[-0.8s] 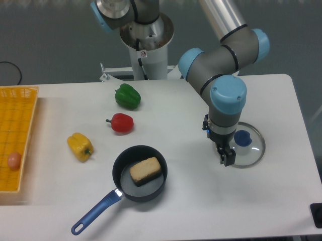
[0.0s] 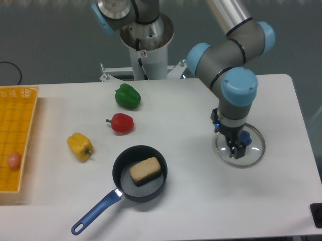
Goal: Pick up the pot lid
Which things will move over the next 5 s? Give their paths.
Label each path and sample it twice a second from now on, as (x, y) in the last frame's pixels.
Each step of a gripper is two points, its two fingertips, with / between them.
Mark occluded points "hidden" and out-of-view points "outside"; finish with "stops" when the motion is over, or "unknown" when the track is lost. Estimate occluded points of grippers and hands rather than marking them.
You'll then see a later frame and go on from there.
gripper: (231, 155)/(217, 132) (251, 141)/(235, 121) (260, 139)/(243, 120) (255, 146)/(239, 125) (251, 146)/(236, 126) (249, 148)/(233, 128) (247, 147)/(232, 127) (245, 146)/(234, 130) (245, 145)/(235, 131) (245, 144)/(235, 131) (243, 143)/(233, 130)

